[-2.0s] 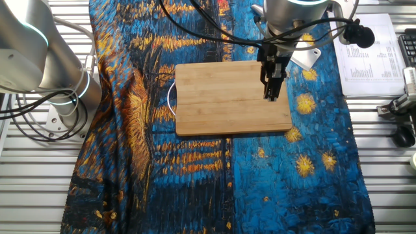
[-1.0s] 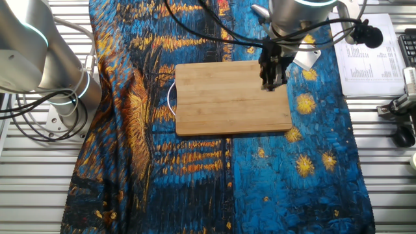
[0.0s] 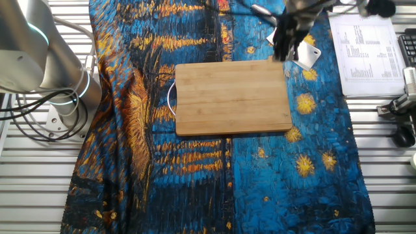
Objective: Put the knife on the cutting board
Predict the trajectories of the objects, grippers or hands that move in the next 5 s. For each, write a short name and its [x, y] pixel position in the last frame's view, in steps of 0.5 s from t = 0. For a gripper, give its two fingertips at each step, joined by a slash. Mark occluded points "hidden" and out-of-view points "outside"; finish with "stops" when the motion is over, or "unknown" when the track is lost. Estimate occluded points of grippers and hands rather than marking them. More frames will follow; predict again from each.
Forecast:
gripper: [276, 61]/[276, 61] [282, 48]/[282, 48] [286, 51]/[286, 51] [287, 50]/[287, 50] [286, 51]/[286, 51] [285, 46]/[285, 46] [286, 34]/[286, 34] [284, 27]/[284, 27] [284, 27]/[284, 27] [281, 20]/[281, 25] [279, 18]/[278, 25]

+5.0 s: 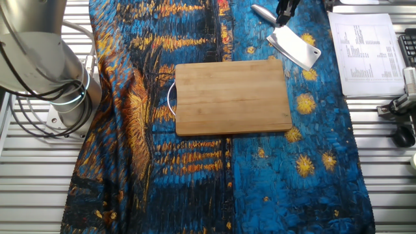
gripper: [279, 18]/[278, 25] [279, 16]/[276, 26] [278, 17]/[276, 27] [277, 16]/[277, 26] [278, 14]/[276, 24] [278, 15]/[275, 25] [278, 15]/[276, 24] [278, 16]/[276, 25] [277, 17]/[275, 27] [274, 18]/[272, 27] [269, 20]/[269, 25]

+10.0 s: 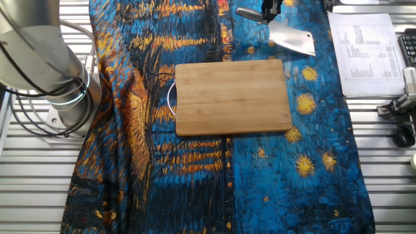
steel cleaver knife: [281, 33] [281, 34] [280, 38] [282, 40] [283, 42] [283, 42] [283, 42] [282, 42] [282, 42] [282, 41] [281, 37]
gripper: [264, 17]/[264, 23] [263, 19]/[264, 25] [260, 24]/[261, 30] [262, 27]/[262, 33] [262, 31]/[262, 36] [261, 33]/[261, 38] [260, 33]/[260, 39] [259, 31]/[259, 40] [258, 33]/[258, 39] [259, 29]/[259, 35] [260, 23]/[260, 29]

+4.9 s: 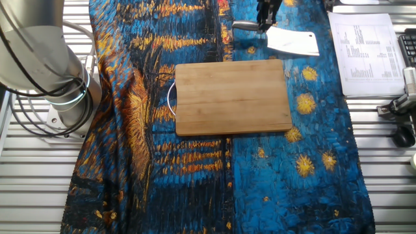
steel cleaver knife: [281, 38] [279, 32] [277, 26] [273, 22] [270, 20] [265, 16] hidden [195, 31] stops
gripper: [259, 26]/[260, 32] [260, 20]/[260, 26] [259, 12]/[259, 18] [257, 4]/[258, 11] outside/[256, 6] outside/[255, 1] outside outside outside outside [246, 6]/[246, 6]

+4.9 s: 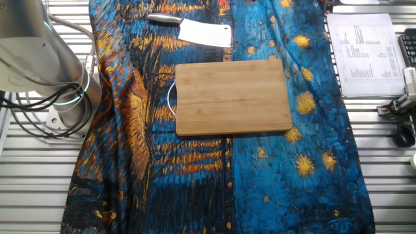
gripper: [247, 6]/[247, 6] [238, 14]/[238, 14] [238, 15]/[238, 15] [239, 15]/[239, 15] [255, 17]/[255, 17] [244, 18]/[244, 18] [244, 18]/[244, 18] [237, 19]/[237, 19] [214, 17]/[215, 20] [214, 16]/[214, 21] [203, 17]/[203, 22]

